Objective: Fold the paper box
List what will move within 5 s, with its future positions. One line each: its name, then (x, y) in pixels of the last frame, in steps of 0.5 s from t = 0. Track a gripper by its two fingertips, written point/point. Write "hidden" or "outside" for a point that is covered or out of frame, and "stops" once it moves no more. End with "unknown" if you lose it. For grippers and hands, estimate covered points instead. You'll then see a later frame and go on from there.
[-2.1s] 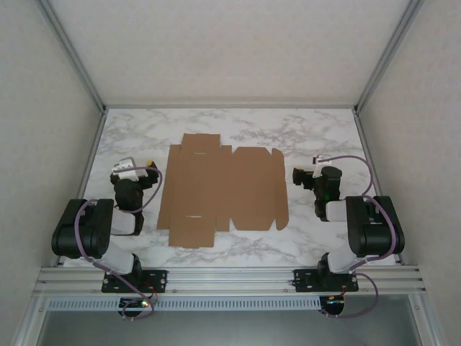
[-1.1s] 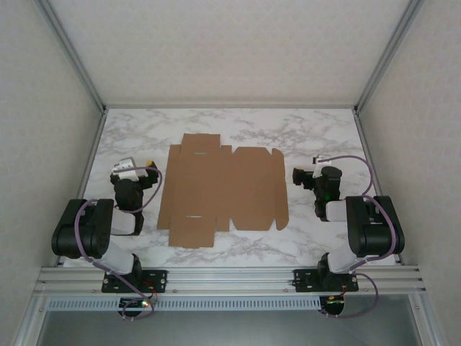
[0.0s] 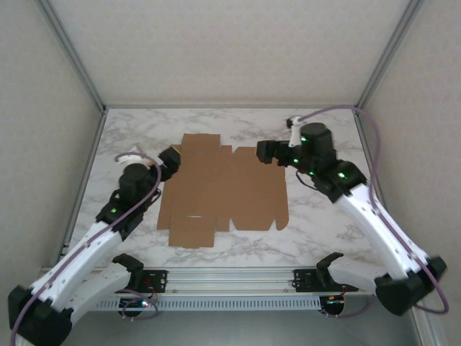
brown cardboard box blank: (218, 187) (219, 187) (219, 186) (219, 182) (219, 177) (220, 179) (220, 179) (220, 180) (220, 181) (222, 176) (225, 170)
robot's left gripper: (152, 162)/(171, 149) (189, 191)/(191, 190) (193, 200)/(193, 200) (196, 196)/(196, 196) (209, 196)/(210, 196) (203, 192)/(206, 190) (192, 210)/(193, 209) (192, 210)/(193, 209) (190, 208)/(191, 208) (184, 204)/(190, 199) (160, 196)/(169, 180)
robot's right gripper: (261, 145)/(287, 144) (263, 181)/(264, 182) (267, 207)/(271, 209) (269, 194)/(273, 195) (254, 168)/(270, 174) (252, 193)/(268, 198) (241, 209)/(255, 210) (234, 214)/(246, 216) (227, 213)/(236, 218) (229, 213)/(229, 213) (234, 200)/(234, 200)

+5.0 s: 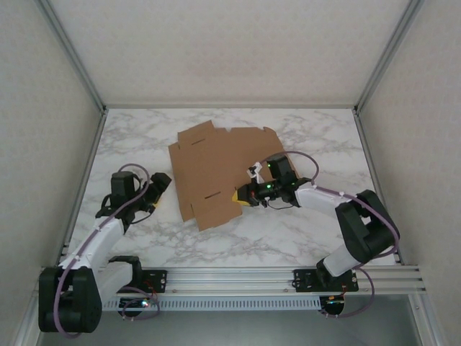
brown cardboard box blank: (225, 170) (228, 172) (228, 172) (226, 170) (217, 160) (185, 130) (141, 89) (208, 170) stops
robot's left gripper: (160, 196)/(169, 180) (174, 200)/(179, 183) (184, 194)/(184, 179) (181, 178)/(181, 177) (177, 174)/(177, 173) (157, 139)/(157, 139) (148, 72)/(148, 72) (253, 188)/(256, 187) (248, 147)/(261, 141) (184, 174)/(192, 165) (186, 180)/(191, 172)
robot's right gripper: (234, 200)/(234, 200) (235, 198)/(235, 198) (235, 199)/(235, 199) (236, 197)/(236, 197) (236, 193)/(247, 202) (267, 180)/(289, 187) (282, 181)/(307, 187) (289, 181)/(316, 187) (292, 183)/(315, 191) (260, 177)/(275, 182) (256, 171)/(263, 174)

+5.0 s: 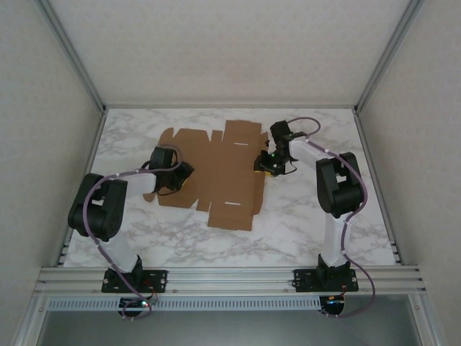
brown cardboard box blank: (210, 172) (213, 178) (215, 181) (216, 183) (213, 189) (208, 193) (211, 190) (212, 184) (213, 179) (217, 176) (221, 172)
robot's left gripper: (185, 180)/(191, 172) (196, 195)/(202, 188) (196, 195)/(202, 188) (194, 193)/(202, 183) (196, 177)/(204, 166) (193, 171)/(200, 160) (206, 134)/(212, 123) (213, 130)/(219, 119) (219, 124)/(224, 116) (223, 119)/(223, 118) (224, 117)/(224, 116)
robot's right gripper: (256, 171)/(263, 174) (264, 171)/(265, 171) (259, 173)/(260, 172) (262, 170)/(263, 169) (254, 160)/(254, 160) (241, 155)/(242, 154) (241, 143)/(241, 143) (239, 140)/(239, 140) (241, 138)/(241, 138) (241, 139)/(244, 132) (251, 146)/(257, 136)

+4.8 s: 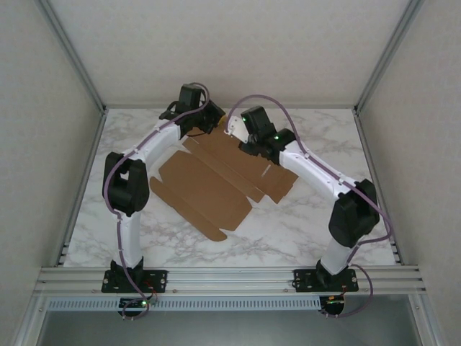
brown cardboard box blank: (220, 173) (222, 172) (224, 170) (225, 169) (228, 164) (235, 158) (240, 154) (243, 153) (242, 156) (239, 161) (235, 166)
robot's left gripper: (224, 117)/(225, 116) (223, 117)/(225, 115) (233, 124)/(237, 117) (244, 128)/(248, 122) (246, 124)/(247, 124) (251, 116)/(251, 115) (256, 114)/(256, 113) (258, 120)/(258, 120) (256, 122)/(257, 121) (238, 131)/(239, 131) (230, 146)/(230, 146)
robot's right gripper: (247, 142)/(253, 130) (257, 143)/(257, 143) (259, 140)/(259, 140) (260, 137)/(260, 137) (256, 144)/(262, 135) (275, 122)/(284, 119) (281, 130)/(281, 130) (245, 195)/(245, 195) (245, 201)/(245, 201) stops

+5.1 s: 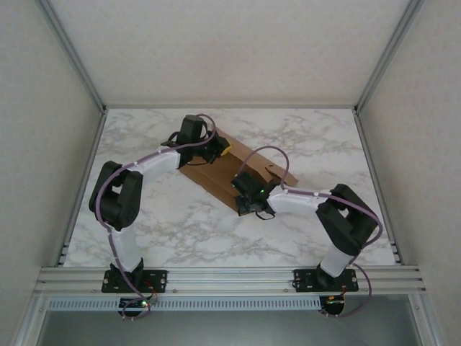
brown cardboard box blank: (235, 167) (234, 165) (235, 163) (236, 163) (229, 162) (221, 158) (215, 154) stops
robot's left gripper: (229, 147)/(229, 147) (228, 148)/(228, 148) (225, 157)/(225, 156) (222, 162)/(223, 162) (223, 152)/(223, 151) (217, 116)/(217, 116) (216, 118)/(216, 118) (214, 116)/(214, 116) (212, 119)/(212, 119) stops
robot's right gripper: (244, 204)/(244, 204) (254, 153)/(254, 153) (253, 155)/(253, 155) (252, 163)/(252, 163) (252, 153)/(261, 154) (268, 133)/(281, 135) (270, 133)/(280, 133) (260, 127)/(269, 123) (257, 132)/(265, 124) (254, 127)/(258, 123) (249, 126)/(252, 125)

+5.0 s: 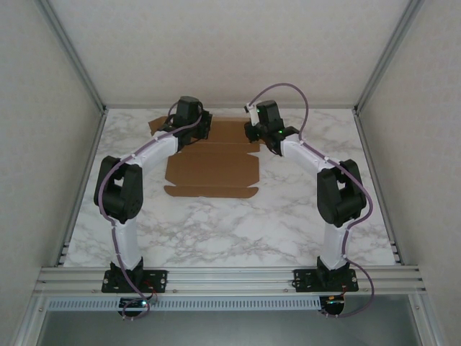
brown cardboard box blank: (212, 154) (212, 154) (210, 158) (208, 161) (206, 164) (206, 165) (207, 167) (207, 166) (207, 162) (207, 151) (206, 155)
robot's left gripper: (210, 120)/(210, 119) (210, 119)/(210, 119) (209, 119)/(209, 119) (205, 111)/(205, 111) (203, 120)/(203, 119) (203, 125)/(203, 124) (203, 123)/(203, 122) (203, 122)/(203, 122) (203, 118)/(203, 117) (206, 113)/(206, 113) (206, 120)/(206, 120)
robot's right gripper: (249, 126)/(252, 125) (242, 123)/(245, 124) (245, 128)/(254, 130) (257, 138)/(265, 140) (248, 150)/(259, 153) (244, 162)/(254, 166) (238, 158)/(245, 161) (230, 162)/(238, 165) (239, 151)/(249, 154) (269, 136)/(279, 138) (275, 145)/(279, 146)

